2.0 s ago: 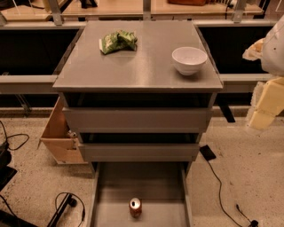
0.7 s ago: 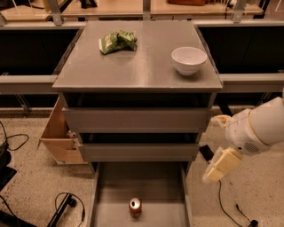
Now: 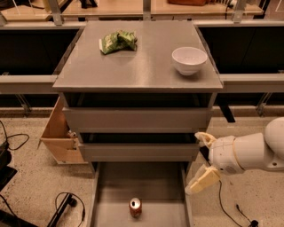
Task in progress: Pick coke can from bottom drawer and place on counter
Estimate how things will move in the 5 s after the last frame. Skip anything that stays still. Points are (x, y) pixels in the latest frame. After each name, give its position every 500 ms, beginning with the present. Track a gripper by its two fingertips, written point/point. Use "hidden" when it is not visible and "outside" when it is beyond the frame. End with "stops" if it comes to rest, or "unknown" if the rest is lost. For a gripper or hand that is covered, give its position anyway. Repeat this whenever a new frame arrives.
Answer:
robot gripper: (195, 135)/(186, 192) (194, 139)/(183, 194) (191, 150)/(179, 202) (186, 155)/(175, 204) (183, 158)/(173, 205) (170, 169)/(161, 213) (158, 180)/(150, 221) (149, 186)/(141, 225) (138, 189)/(131, 225) (131, 197)/(126, 221) (129, 200)/(126, 216)

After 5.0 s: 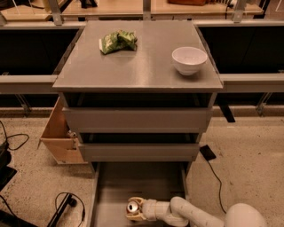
red coke can: (134, 211) (134, 208) (134, 206) (127, 199) (128, 178) (128, 164) (126, 152) (118, 112) (112, 75) (109, 47) (112, 49)
robot gripper: (129, 200)/(126, 216) (128, 197)/(126, 214) (128, 194)/(126, 211) (119, 185)/(117, 204) (119, 163)/(116, 180) (119, 149)/(115, 167) (117, 136)/(113, 154) (109, 95)/(104, 112) (102, 58)/(97, 73) (99, 29)/(94, 43) (102, 32)/(97, 44)

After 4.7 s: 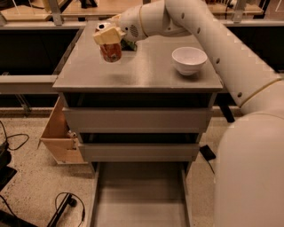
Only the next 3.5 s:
red coke can: (109, 42) (113, 53) (115, 56) stops
robot gripper: (99, 24)/(94, 37) (104, 37)/(99, 47) (106, 40)/(101, 52) (106, 39)/(100, 54) (106, 38)/(100, 56) (117, 32)/(109, 47) (128, 26)/(118, 38) (135, 21)/(124, 32)

